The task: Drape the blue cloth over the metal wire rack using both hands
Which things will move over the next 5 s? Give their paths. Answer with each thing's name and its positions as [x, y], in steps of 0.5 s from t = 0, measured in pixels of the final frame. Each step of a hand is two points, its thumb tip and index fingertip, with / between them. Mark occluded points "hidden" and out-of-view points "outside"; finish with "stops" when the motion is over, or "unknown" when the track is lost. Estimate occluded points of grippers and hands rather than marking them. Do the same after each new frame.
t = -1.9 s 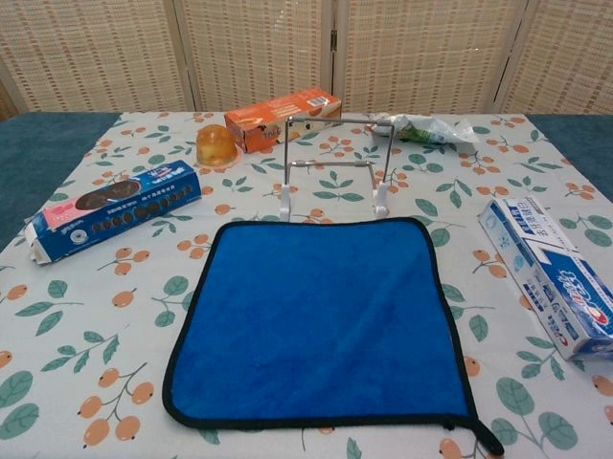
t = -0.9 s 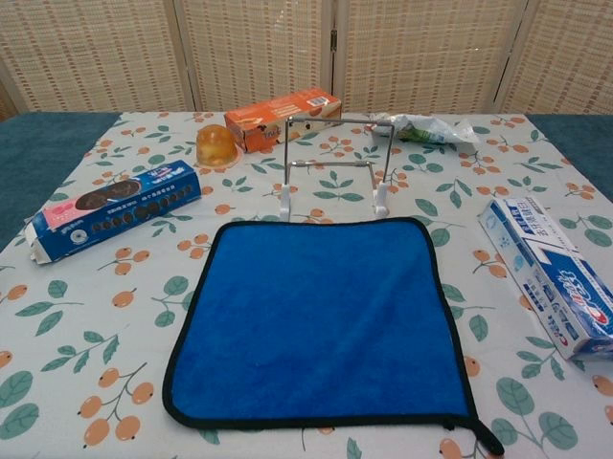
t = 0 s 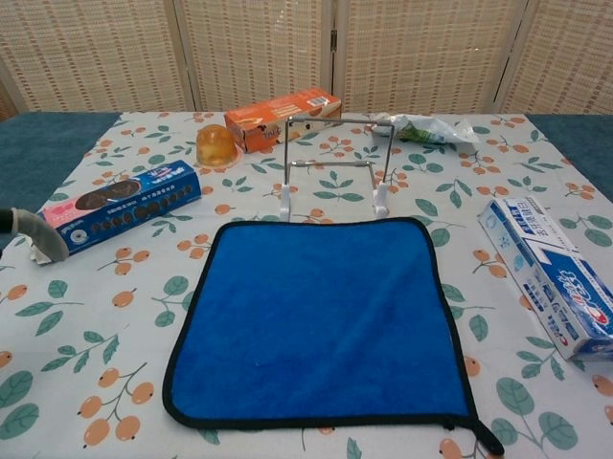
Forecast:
left hand: [0, 320]/[62, 256] [57, 389]/[128, 331] [107, 412]/[175, 359] [139, 423]/[203, 370] [158, 416]/[216, 374] [179, 407]/[217, 380] [187, 401]/[207, 386] [183, 401]/[201, 390] [188, 395]/[201, 388] [187, 393]/[200, 386] [186, 390]/[197, 383]
right hand: outside [611, 330]/[590, 263] [609, 368]/[550, 306] [579, 381]/[512, 322] [583, 372]/[517, 316] [577, 365]/[515, 311] [568, 363]/[509, 311] [566, 363]/[507, 311] [539, 383]/[480, 332] [504, 420]/[440, 365] [472, 415]/[417, 368]

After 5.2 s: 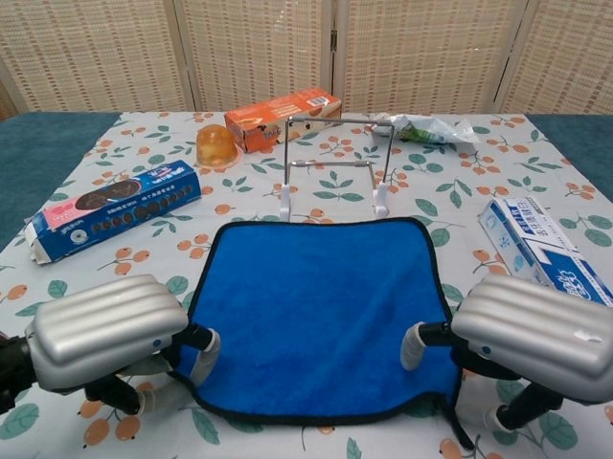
blue cloth with grey underside: [319, 322] [317, 312] [320, 277] [337, 213] [344, 161] [357, 138] [353, 132] [332, 119] [333, 117] [329, 123] [323, 139]
left hand: [185, 388]/[195, 382] [185, 378]/[195, 371] [206, 299]/[217, 291] [235, 170]/[246, 164] [252, 84]/[261, 76] [280, 43]/[287, 34] [262, 37]/[268, 29] [230, 24]/[236, 16] [231, 32]/[236, 23] [232, 41]/[237, 32] [231, 62]/[238, 43]
right hand: [460, 409]/[409, 365] [442, 369]/[418, 353] [442, 286]/[428, 276] [465, 152]/[454, 136] [466, 72]/[459, 55] [473, 38]/[467, 22] [450, 32]/[446, 16] [428, 30]/[424, 13] [427, 36]/[423, 20] [418, 48]/[413, 33] [416, 74]/[402, 45]

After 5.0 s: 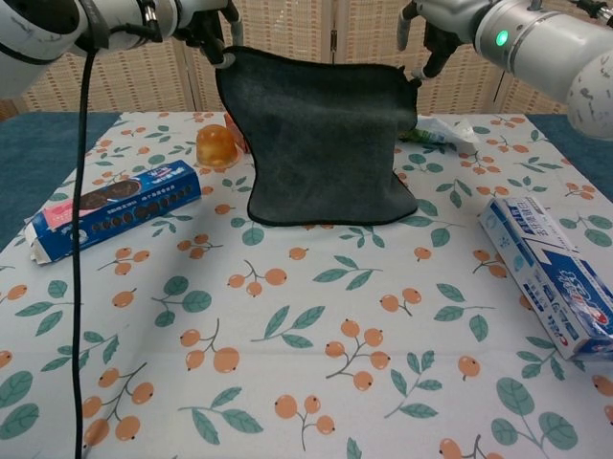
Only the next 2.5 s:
blue cloth with grey underside: [323, 138] [326, 161] [327, 167] stops
left hand: [232, 60]/[239, 44] [217, 81]/[230, 22] [170, 77]/[184, 22] [72, 98]/[95, 33] outside outside
right hand: [415, 74]/[401, 47] [428, 79]/[417, 16] [461, 59]/[441, 19] [557, 89]/[529, 52] outside outside

